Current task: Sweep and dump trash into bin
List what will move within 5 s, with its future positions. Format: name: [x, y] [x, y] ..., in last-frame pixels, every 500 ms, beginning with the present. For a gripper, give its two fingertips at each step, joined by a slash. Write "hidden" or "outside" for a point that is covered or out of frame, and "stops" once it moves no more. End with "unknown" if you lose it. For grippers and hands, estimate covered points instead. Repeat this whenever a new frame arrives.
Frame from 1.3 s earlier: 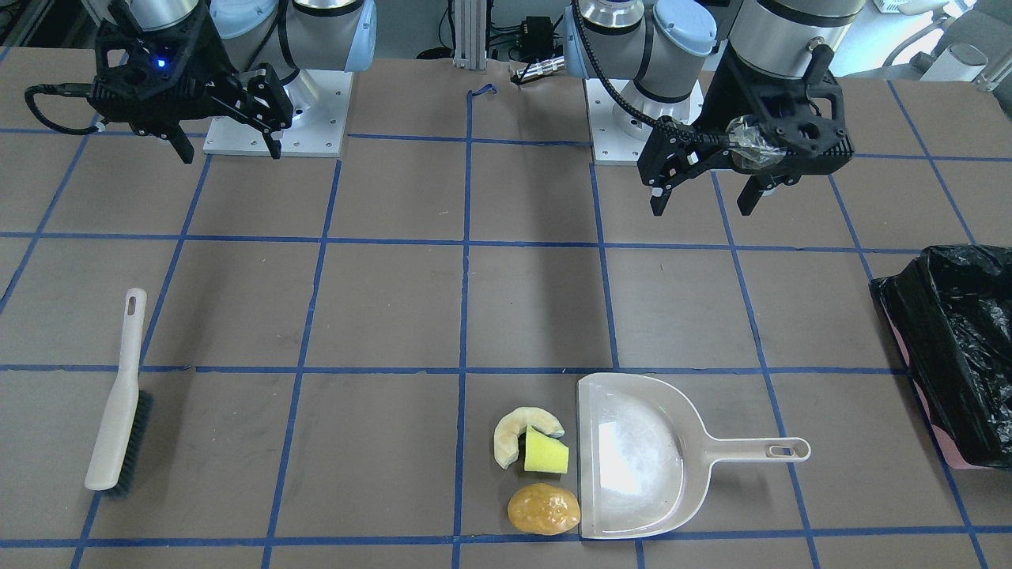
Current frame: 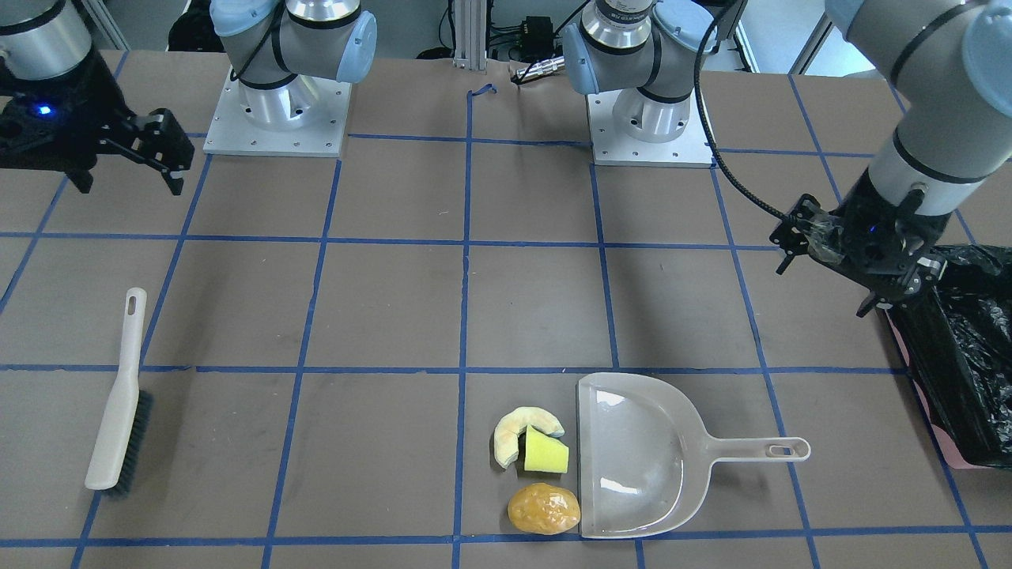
white hand brush: [120, 401] [120, 401] [120, 401] [120, 401] [120, 401] [120, 401] [153, 411] [201, 425] [298, 430] [382, 441] [436, 447]
robot's left gripper: [853, 312]/[781, 274] [847, 396]/[798, 338] [817, 453]/[786, 390] [799, 483]/[774, 417] [787, 481]/[765, 416] [772, 477]/[752, 413] [764, 472]/[747, 411] [759, 467]/[744, 410] [753, 450]/[747, 427] stops
robot's right gripper: [178, 194]/[94, 192] [104, 288]/[27, 287] [121, 332]/[51, 333] [152, 331]/[89, 333] [164, 325]/[104, 327] [153, 328]/[127, 329] [146, 332]/[129, 332] [207, 351]/[188, 351] [323, 345]/[305, 345] [401, 359]/[384, 359] [456, 368]/[439, 367]

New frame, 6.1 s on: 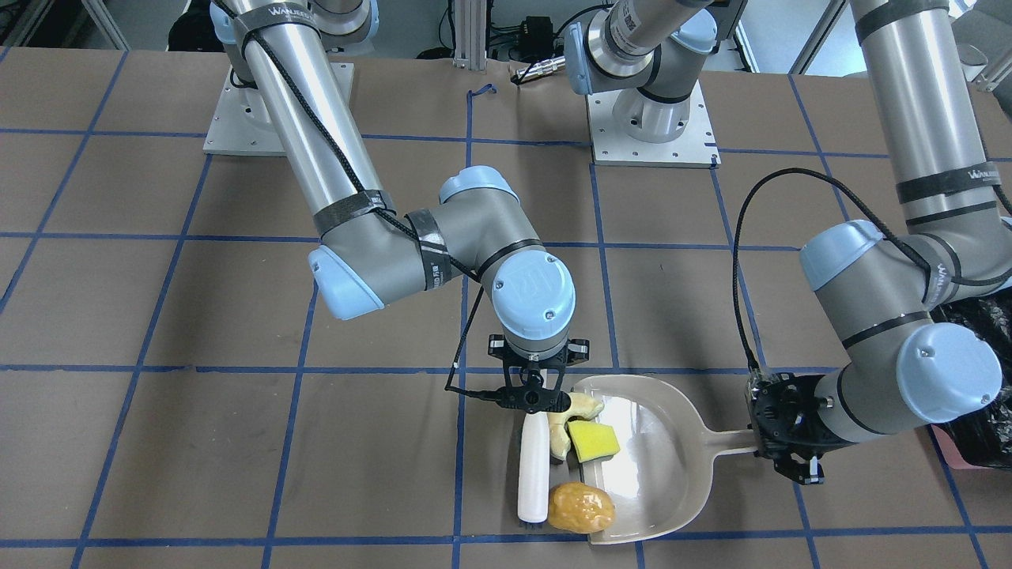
white hand brush: [534, 441] [569, 429] [604, 417] [561, 410] [495, 406] [367, 393] [211, 400] [97, 416] [92, 433] [97, 435] [104, 431]
white dustpan: [650, 455] [650, 455] [650, 455] [657, 460] [667, 467] [723, 469] [828, 441] [932, 399] [996, 352] hidden hidden
pale curved fruit slice: [569, 420] [602, 419] [634, 418] [644, 422] [648, 427] [696, 427] [789, 400] [890, 360] [971, 318] hidden hidden
yellow sponge piece: [593, 441] [623, 444] [654, 447] [668, 451] [678, 456] [734, 458] [832, 428] [932, 385] [1002, 339] hidden hidden
golden-brown potato: [580, 507] [616, 500] [651, 492] [667, 494] [678, 500] [742, 501] [850, 470] [951, 426] [1005, 383] hidden hidden
robot's left gripper: [755, 452]/[750, 429] [755, 452]/[750, 429] [755, 451]/[749, 429] [754, 452]/[748, 429] [766, 456]/[760, 433] [835, 451]/[824, 428] [934, 413]/[919, 391] outside outside outside outside
robot's right gripper: [549, 360]/[532, 358] [600, 350]/[583, 349] [627, 335]/[610, 334] [594, 324]/[578, 322] [527, 320]/[510, 316] [423, 315]/[405, 310] [230, 311]/[210, 308] [137, 334]/[117, 333] [130, 355]/[111, 355] [133, 358]/[114, 357] [138, 356]/[119, 356]

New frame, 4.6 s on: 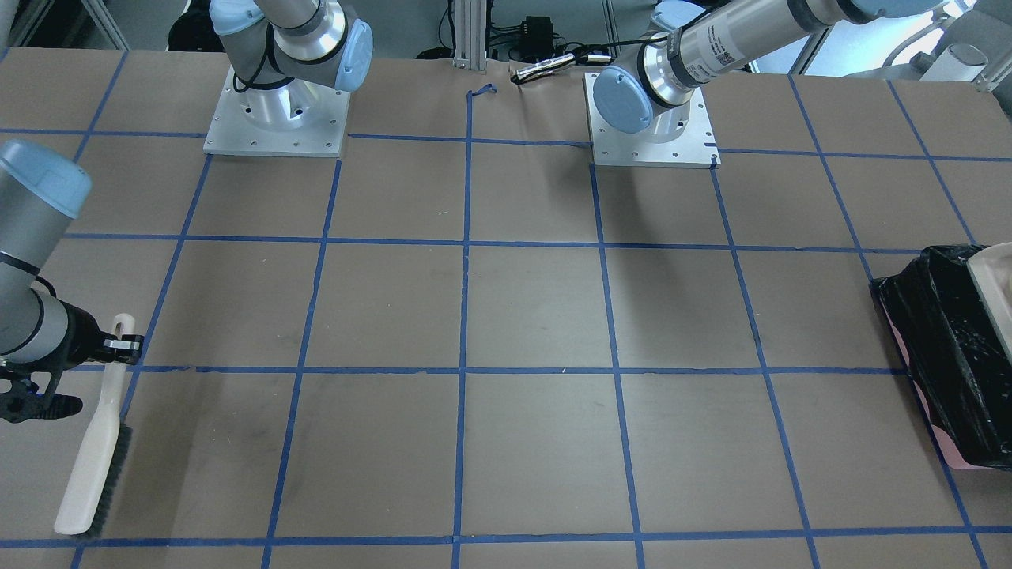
white hand brush: [98, 435] [106, 430] [114, 425] [120, 419] [127, 412] stops
robot's right gripper: [135, 358]/[116, 357] [139, 355]/[120, 354] [146, 348]/[128, 348] [150, 348]/[127, 347] [151, 354]/[99, 352] [115, 342]/[38, 337] [130, 309]/[44, 300] [188, 301]/[102, 293] [257, 283]/[170, 284] stops

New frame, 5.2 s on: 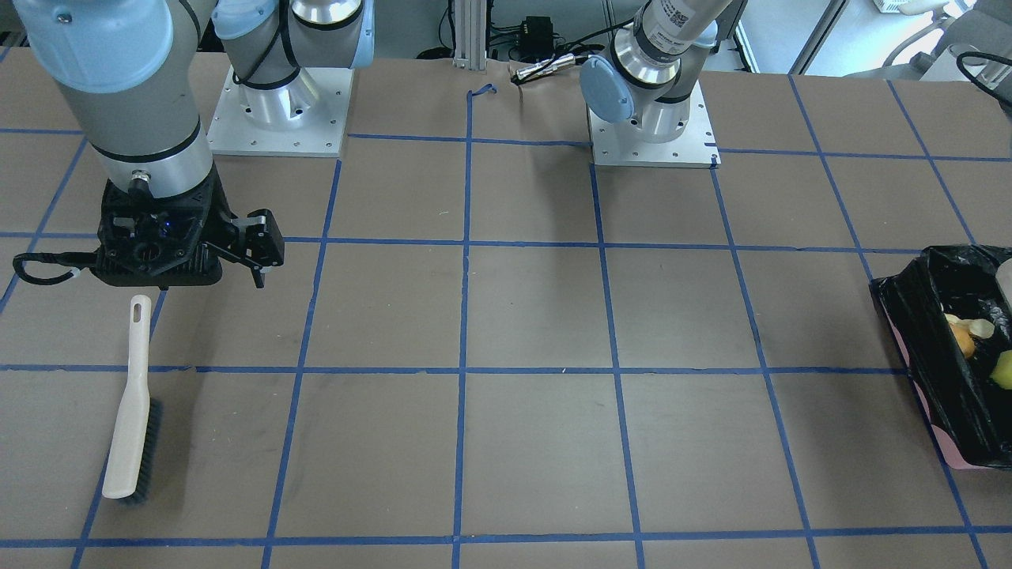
white dustpan: hidden hidden hidden [913, 360] [818, 381] [724, 401] [642, 420] [646, 427] [649, 435] stops
robot's left gripper: outside outside outside outside [871, 364]/[857, 339] [780, 389]/[772, 366] [751, 416]/[745, 393] [748, 437]/[744, 414] [759, 438]/[754, 415] [750, 437]/[745, 415] [758, 453]/[745, 405]
robot's right gripper: [260, 282]/[173, 284] [260, 283]/[173, 285] [260, 280]/[172, 282] [266, 245]/[178, 247] [296, 216]/[213, 221] [301, 222]/[222, 223] stops

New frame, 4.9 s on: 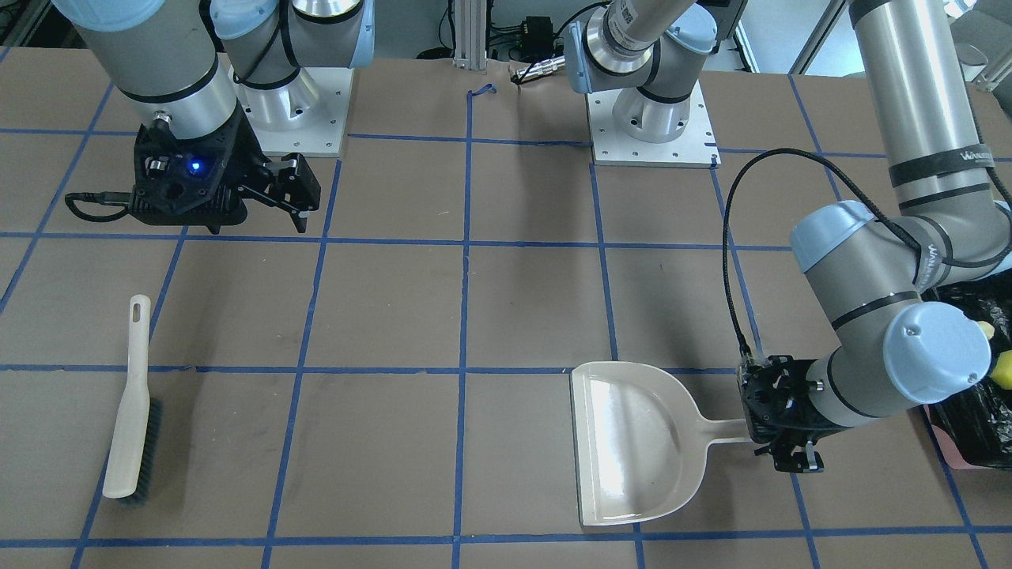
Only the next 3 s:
robot's left gripper: [754, 445]/[746, 412] [755, 442]/[726, 377] [757, 361]/[710, 298] [758, 293]/[689, 250] [740, 245]/[663, 235] [739, 225]/[663, 225] [749, 221]/[671, 223]
robot's right gripper: [302, 228]/[224, 228] [304, 229]/[226, 230] [302, 227]/[223, 229] [297, 213]/[217, 215] [293, 209]/[211, 210] stops

